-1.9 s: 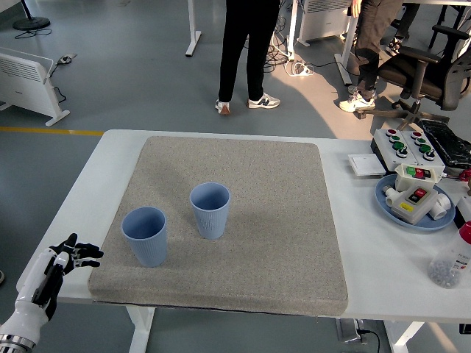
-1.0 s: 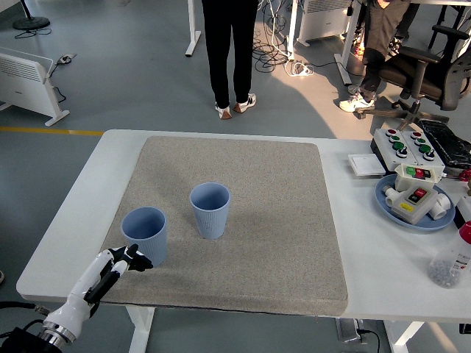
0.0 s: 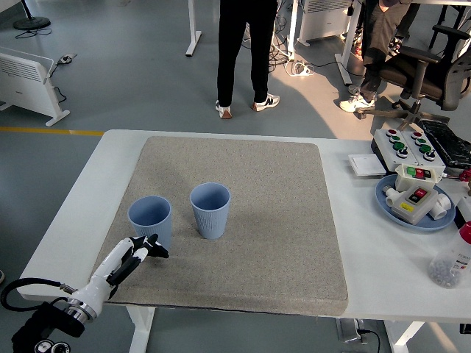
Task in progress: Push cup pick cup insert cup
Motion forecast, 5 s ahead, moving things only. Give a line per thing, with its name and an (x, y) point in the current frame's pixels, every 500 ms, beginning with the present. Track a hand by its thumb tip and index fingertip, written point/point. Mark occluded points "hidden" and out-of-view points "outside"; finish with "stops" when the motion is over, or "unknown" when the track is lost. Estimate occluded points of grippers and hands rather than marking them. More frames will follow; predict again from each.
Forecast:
blue ribbed cup: (152, 224) (155, 212) (153, 203) (152, 195) (150, 189) (147, 183) stops
white and black robot hand: (155, 236)/(164, 249) (161, 221)/(169, 234) (165, 211)/(173, 224) (169, 200)/(177, 213) (170, 193)/(177, 207) (165, 187)/(172, 200) (164, 187)/(171, 201) (176, 191)/(179, 202) (192, 177)/(193, 185) (224, 190)/(222, 174) (233, 220)/(238, 177)

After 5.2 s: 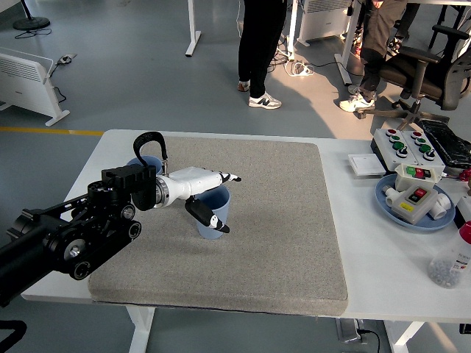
blue ribbed cup: (210, 210) (209, 210) (208, 202) (186, 154) (139, 126) (138, 139) (137, 145) (139, 158) (144, 174) stops
white and black robot hand: (227, 230)/(239, 179) (210, 224)/(226, 188) (209, 215)/(225, 178) (188, 169)/(203, 130) (144, 139)/(153, 99) (144, 151)/(151, 112) (143, 156)/(150, 118) (145, 160)/(149, 119) (153, 156)/(148, 108) (134, 113)/(122, 76) (86, 68)/(86, 61)

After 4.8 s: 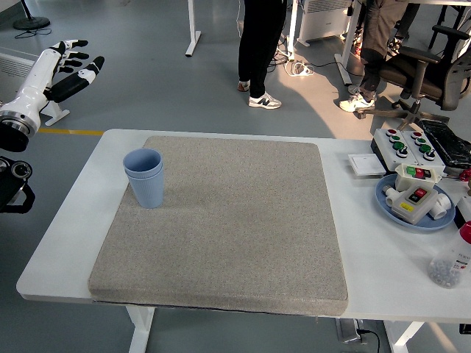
white and black robot hand: (101, 60)/(86, 43) (63, 82)/(86, 90) outside (0, 202)/(8, 197) (5, 205)/(31, 199) (13, 199)/(38, 194) (6, 199)/(30, 193) (6, 198)/(30, 193) (8, 198)/(32, 193) stops

